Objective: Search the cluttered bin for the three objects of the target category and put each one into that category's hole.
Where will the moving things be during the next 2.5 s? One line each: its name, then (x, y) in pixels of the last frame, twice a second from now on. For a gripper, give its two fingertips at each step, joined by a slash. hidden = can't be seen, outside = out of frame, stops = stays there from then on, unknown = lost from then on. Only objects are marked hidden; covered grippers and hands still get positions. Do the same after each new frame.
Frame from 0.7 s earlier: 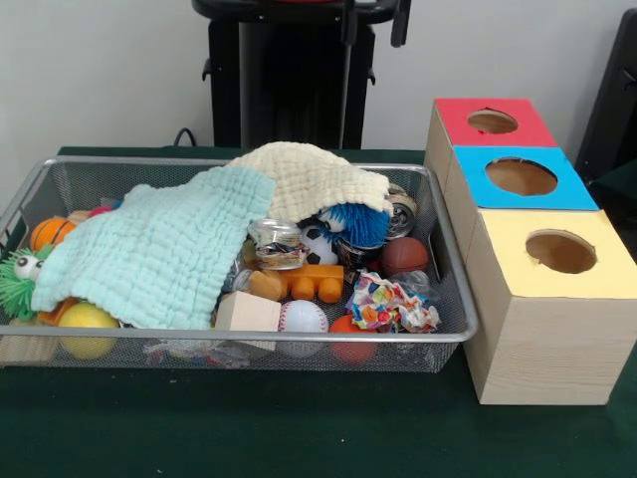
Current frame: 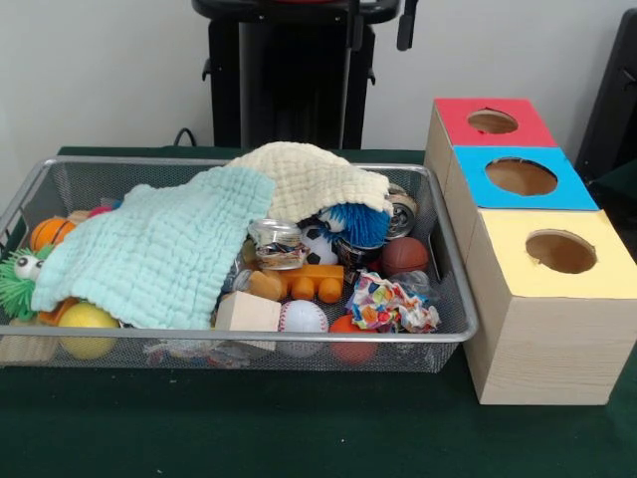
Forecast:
gripper: (393, 48)/(357, 47) (385, 58)/(349, 59) (393, 32)/(355, 33) outside outside outside

